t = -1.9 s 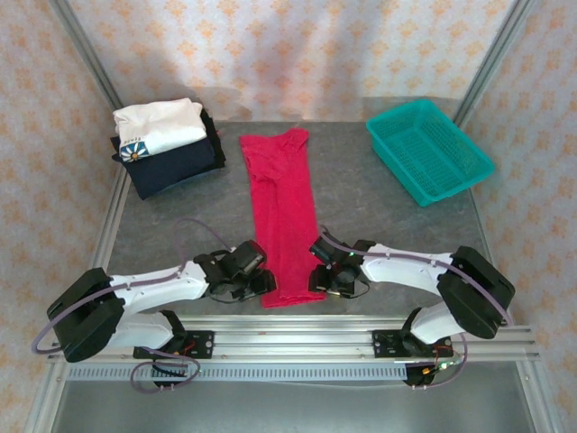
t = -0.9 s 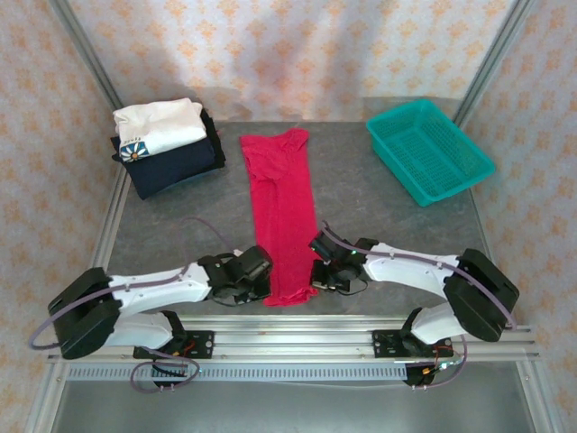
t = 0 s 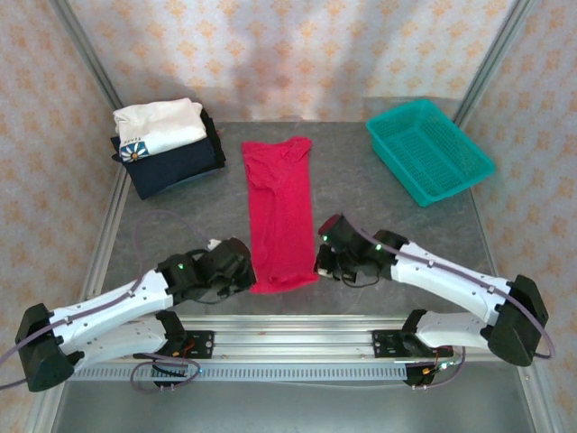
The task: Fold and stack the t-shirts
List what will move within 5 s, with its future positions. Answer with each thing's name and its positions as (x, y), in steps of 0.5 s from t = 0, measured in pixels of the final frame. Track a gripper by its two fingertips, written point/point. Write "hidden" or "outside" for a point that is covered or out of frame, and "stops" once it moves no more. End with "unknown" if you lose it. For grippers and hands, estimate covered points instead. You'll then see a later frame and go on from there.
red t-shirt: (280, 213) (278, 194) (278, 193) (278, 192) (278, 192) (278, 192) (278, 189) (278, 189) (278, 189) (278, 189) (278, 194)
robot's left gripper: (253, 278)/(253, 278) (245, 223)/(245, 223) (251, 201)/(251, 201) (244, 170)/(258, 161) (244, 209)/(248, 207) (257, 225)/(257, 225) (254, 191)/(254, 191) (240, 175)/(250, 167) (233, 233)/(247, 224) (244, 241)/(254, 234) (254, 237)/(254, 237)
robot's right gripper: (318, 271)/(318, 271) (315, 215)/(315, 215) (314, 200)/(314, 200) (302, 158)/(315, 164) (315, 210)/(315, 210) (299, 218)/(299, 218) (297, 221)/(297, 221) (302, 224)/(309, 228) (299, 227)/(312, 236) (297, 234)/(310, 243) (297, 238)/(297, 238)

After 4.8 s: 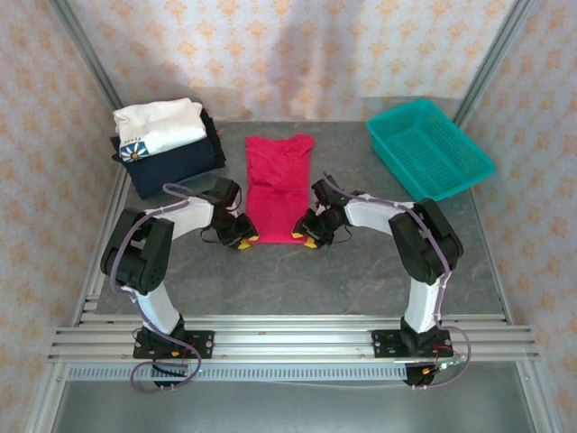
red t-shirt: (278, 189) (279, 202) (280, 216) (281, 223) (281, 214) (282, 214) (282, 212) (281, 208) stops
robot's left gripper: (250, 243)/(256, 239) (252, 233)/(252, 233) (253, 271)/(253, 271) (251, 255)/(251, 255) (252, 213)/(252, 213) (258, 199)/(258, 199) (262, 186)/(262, 186) (250, 144)/(265, 132) (227, 175)/(249, 171) (239, 183)/(260, 184) (247, 183)/(266, 185)
robot's right gripper: (296, 237)/(304, 243) (299, 236)/(299, 236) (302, 278)/(302, 278) (302, 261)/(302, 261) (308, 221)/(308, 221) (313, 211)/(313, 211) (313, 201)/(313, 201) (315, 154)/(327, 166) (320, 191)/(343, 201) (319, 206)/(343, 217) (320, 212)/(343, 224)

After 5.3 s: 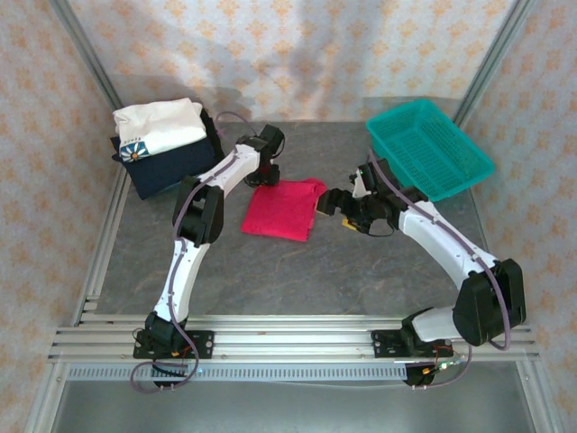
red t-shirt: (281, 207) (267, 195) (251, 174) (233, 143) (220, 123) (190, 106) (181, 108) (167, 118) (161, 122) stops
robot's left gripper: (261, 183)/(267, 184) (257, 184)/(257, 184) (250, 133)/(250, 133) (226, 102)/(226, 102) (203, 88)/(203, 88) (167, 61)/(167, 61) (164, 72)/(164, 72) (123, 90)/(123, 90) (118, 127)/(131, 106) (83, 74)/(103, 43) (163, 201)/(199, 191)
robot's right gripper: (319, 209)/(342, 221) (319, 200)/(342, 212) (319, 196)/(341, 209) (318, 192)/(340, 206) (315, 186)/(336, 200) (313, 185)/(333, 200) (310, 186)/(330, 201) (305, 188)/(327, 205) (303, 186)/(324, 203) (320, 187)/(343, 200) (394, 209)/(424, 225)

